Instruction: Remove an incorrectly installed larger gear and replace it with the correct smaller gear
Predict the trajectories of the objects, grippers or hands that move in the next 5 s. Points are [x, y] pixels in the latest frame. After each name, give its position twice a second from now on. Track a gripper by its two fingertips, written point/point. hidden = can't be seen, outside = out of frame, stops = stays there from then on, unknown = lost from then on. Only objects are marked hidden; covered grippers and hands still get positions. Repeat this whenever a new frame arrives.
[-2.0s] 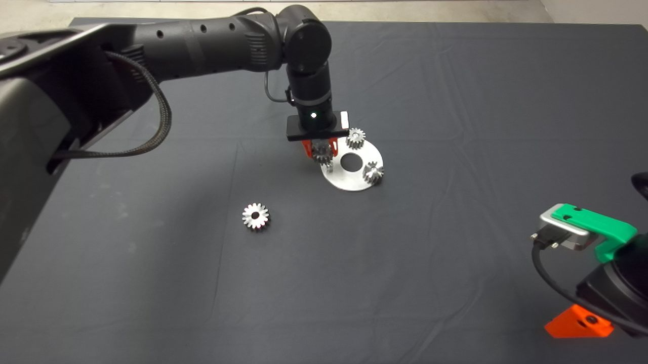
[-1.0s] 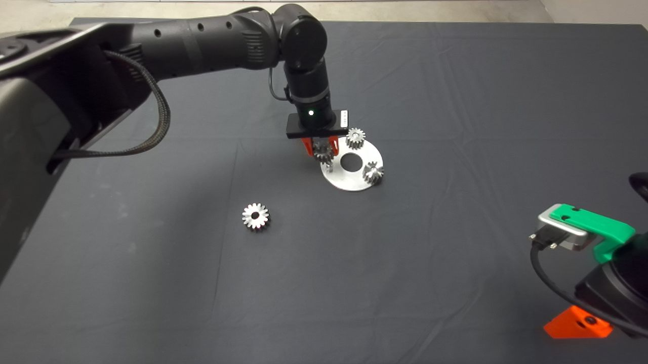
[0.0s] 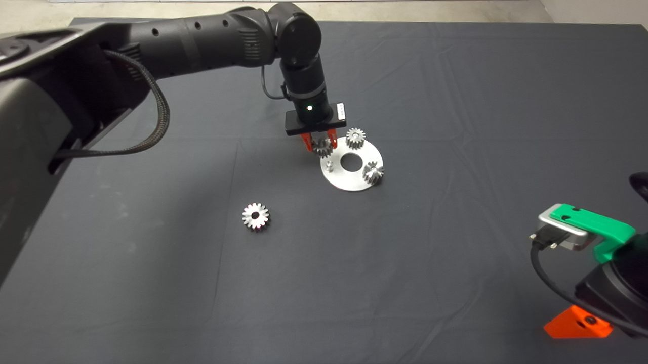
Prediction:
small metal gear: [322, 148] [326, 153] [328, 155] [329, 155] [329, 159] [329, 159] [328, 157] [328, 156] [329, 157] [325, 159] [322, 160]
robot's left gripper: [318, 149]/[333, 146] [323, 155]/[337, 153] [325, 157]/[339, 155] [326, 159]/[341, 157] [326, 164]/[340, 162] [325, 163]/[340, 161] [324, 159]/[339, 157] [325, 158]/[339, 157] [325, 159]/[340, 158] [319, 162]/[334, 161] [319, 162]/[333, 162]

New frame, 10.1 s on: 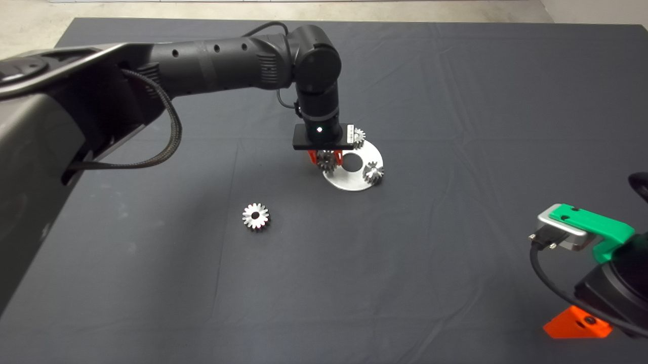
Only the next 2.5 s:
robot's left gripper: [323, 163]/[337, 162] [326, 161]/[340, 161] [325, 161]/[341, 161] [325, 161]/[343, 160] [318, 158]/[341, 158] [290, 166]/[324, 170]

